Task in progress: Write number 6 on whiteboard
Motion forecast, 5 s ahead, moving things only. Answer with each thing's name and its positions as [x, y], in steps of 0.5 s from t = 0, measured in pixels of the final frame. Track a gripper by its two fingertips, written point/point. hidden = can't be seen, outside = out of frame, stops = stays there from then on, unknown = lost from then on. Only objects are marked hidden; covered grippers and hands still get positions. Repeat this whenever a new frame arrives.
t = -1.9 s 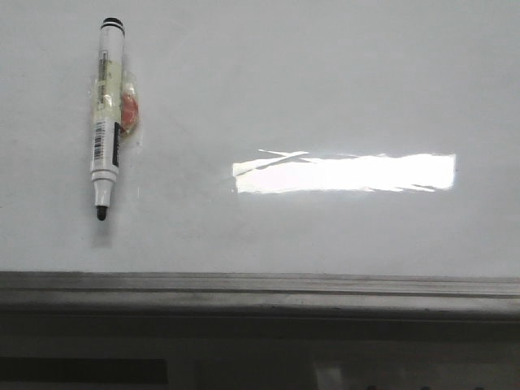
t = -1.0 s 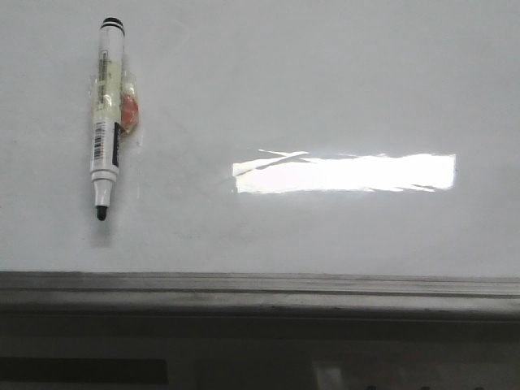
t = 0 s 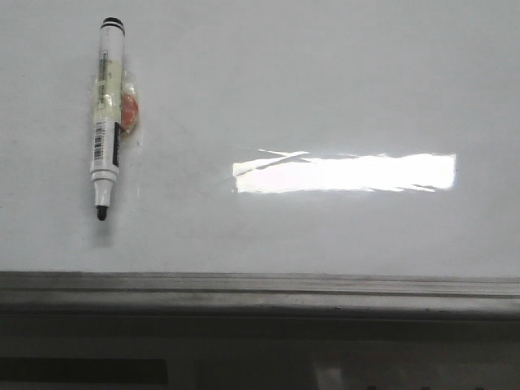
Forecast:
white marker with taped red magnet: [106, 116] [106, 116] [106, 116] [106, 116] [106, 116] [106, 116] [106, 116] [106, 116] [124, 113] [147, 95] [190, 82]
left gripper: outside outside outside outside outside [8, 109]/[0, 112] [75, 140]/[51, 137] [132, 161]/[99, 155] [132, 168]/[106, 159] [141, 164]/[117, 152] [173, 167]/[147, 145]

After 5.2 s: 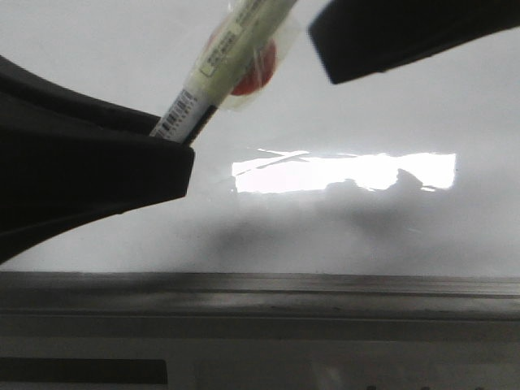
white marker with taped red magnet: [213, 79] [230, 77] [253, 80] [267, 83] [275, 84] [283, 85] [259, 75] [235, 66] [217, 76] [186, 89] [134, 116]
left gripper: [189, 171]/[164, 143] [199, 183]/[176, 146] [172, 140]/[137, 96] outside outside outside outside [207, 144]/[171, 108] [206, 159]/[179, 133] [184, 159]/[160, 144] [144, 168]/[114, 175]
right gripper: [322, 57]/[366, 45] [242, 30]/[322, 18] [241, 25]/[322, 15] [251, 32]/[324, 24] [255, 41]/[319, 36] [260, 50]/[315, 49] [235, 34]/[290, 33] [210, 15]/[271, 14] [237, 14]/[290, 10] [278, 10]/[316, 2] [298, 3]/[329, 0]

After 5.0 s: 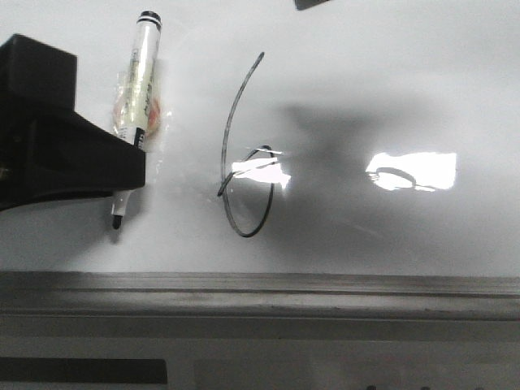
left gripper: [144, 168]/[114, 175] [143, 167]/[113, 175] [152, 140]/[92, 173] [66, 32]/[50, 55] outside outside outside outside outside outside outside

